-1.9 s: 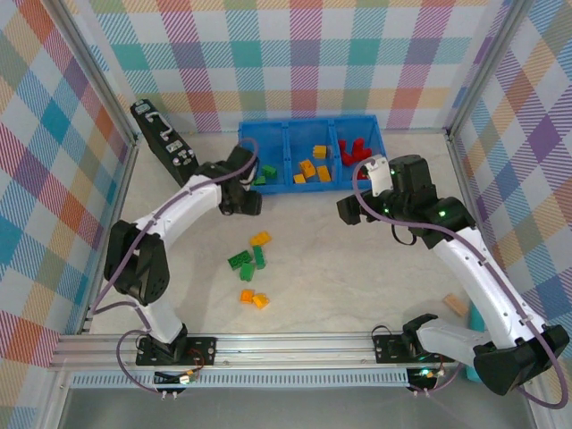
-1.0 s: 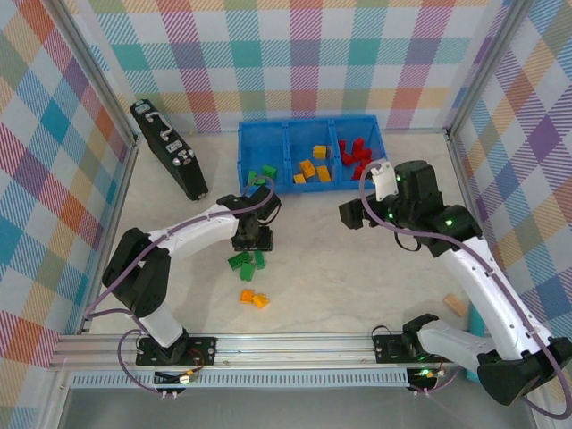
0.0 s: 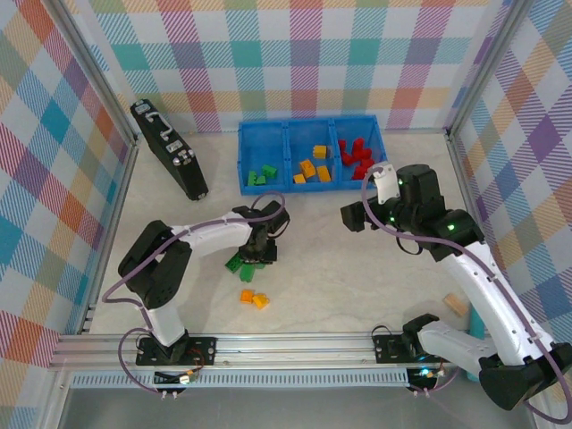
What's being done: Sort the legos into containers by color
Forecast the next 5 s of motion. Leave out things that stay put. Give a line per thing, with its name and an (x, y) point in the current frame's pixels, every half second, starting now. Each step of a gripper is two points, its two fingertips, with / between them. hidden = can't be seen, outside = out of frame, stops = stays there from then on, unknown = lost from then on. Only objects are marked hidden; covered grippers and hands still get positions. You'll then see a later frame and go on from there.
narrow green lego brick: (259, 258) hidden hidden hidden (254, 161) stops
robot's left gripper: (258, 261)/(265, 261) (265, 197)/(272, 197) (257, 163)/(264, 163) (255, 160)/(268, 162) (236, 205)/(249, 215) (256, 228)/(264, 239) (260, 232)/(267, 243) (262, 235)/(266, 241) (300, 186)/(306, 193) (304, 166)/(310, 172) (302, 158)/(308, 163)

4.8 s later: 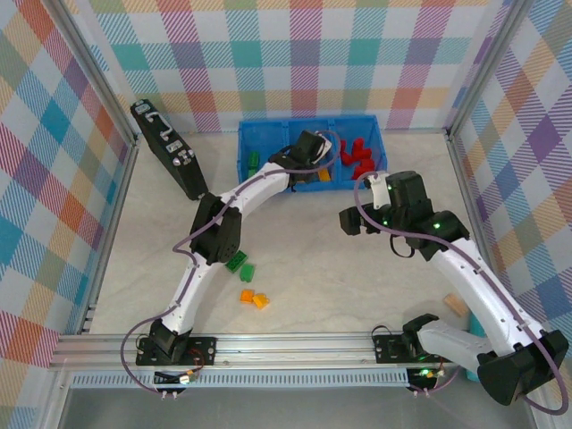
robot's left gripper: (302, 158)/(309, 164) (299, 153)/(313, 164) (254, 148)/(274, 158) (218, 251)/(237, 256) (230, 276)/(249, 278) (235, 275)/(254, 277) (239, 272)/(256, 275) (254, 261)/(262, 263) (260, 174)/(269, 175) (258, 166)/(267, 168) (242, 162)/(259, 167)

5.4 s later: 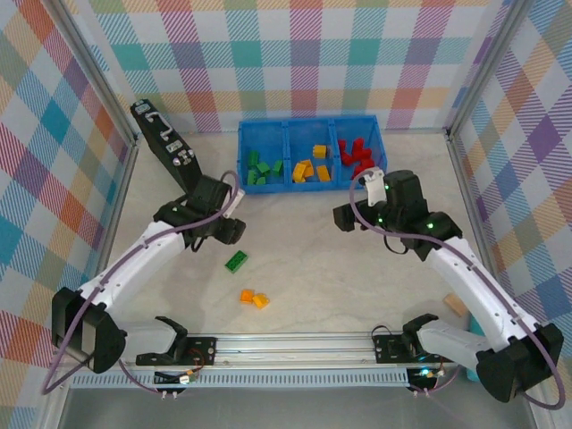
wide green lego brick: (236, 261) (236, 261) (236, 261) (236, 261) hidden hidden hidden hidden (267, 174) stops
robot's left gripper: (218, 217)/(237, 228) (226, 239)/(251, 258) (225, 253)/(245, 269) (233, 260)/(241, 266) (246, 194)/(254, 198) (254, 169)/(265, 172) (249, 160)/(271, 166) (222, 124)/(255, 135) (162, 168)/(204, 180) (152, 187)/(194, 198) (134, 210)/(179, 216)
robot's right gripper: (337, 211)/(367, 201) (330, 204)/(358, 194) (328, 203)/(356, 192) (330, 200)/(360, 189) (333, 203)/(363, 192) (331, 218)/(358, 208) (286, 282)/(303, 259) (249, 314)/(265, 288) (257, 309)/(271, 290) (266, 298)/(272, 291) (295, 228)/(302, 223)

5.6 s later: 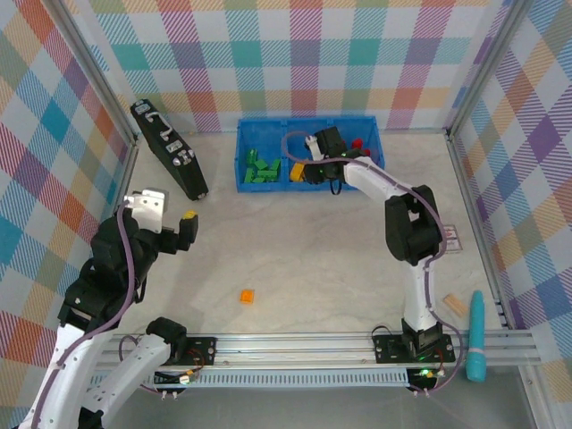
small orange lego brick: (247, 296) (247, 296) (247, 296) (247, 296) (247, 296) hidden hidden hidden hidden (322, 161) (322, 161)
robot's left gripper: (147, 202)/(189, 211) (150, 199)/(192, 208) (147, 204)/(189, 210) (132, 215)/(176, 219) (124, 222)/(168, 227) (121, 224)/(166, 228) (124, 232)/(168, 233) (140, 226)/(182, 224) (140, 204)/(180, 194) (149, 214)/(180, 203) (165, 208)/(195, 200)
robot's right gripper: (309, 174)/(317, 171) (305, 173)/(318, 168) (243, 238)/(267, 236) (227, 281)/(256, 282) (235, 297)/(255, 299) (247, 294)/(256, 294) (301, 181)/(310, 180) (309, 156)/(317, 154) (300, 151)/(318, 147) (307, 133)/(337, 121) (363, 203)/(393, 197)

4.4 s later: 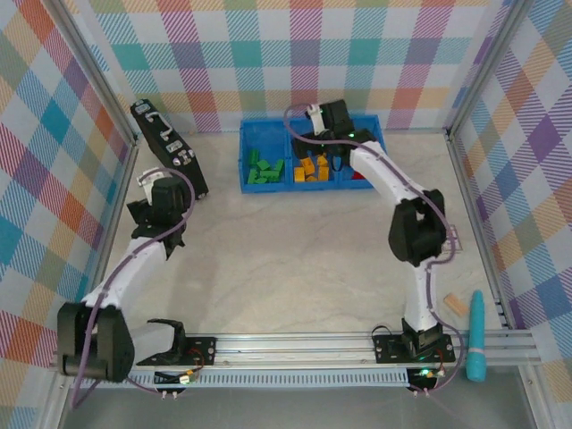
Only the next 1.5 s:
robot's left gripper: (138, 202)/(172, 189) (161, 210)/(192, 201) (175, 217)/(205, 211) (180, 214)/(210, 211)
robot's right gripper: (299, 145)/(327, 135) (347, 175)/(378, 166) (365, 218)/(394, 212) (376, 209)/(405, 207)

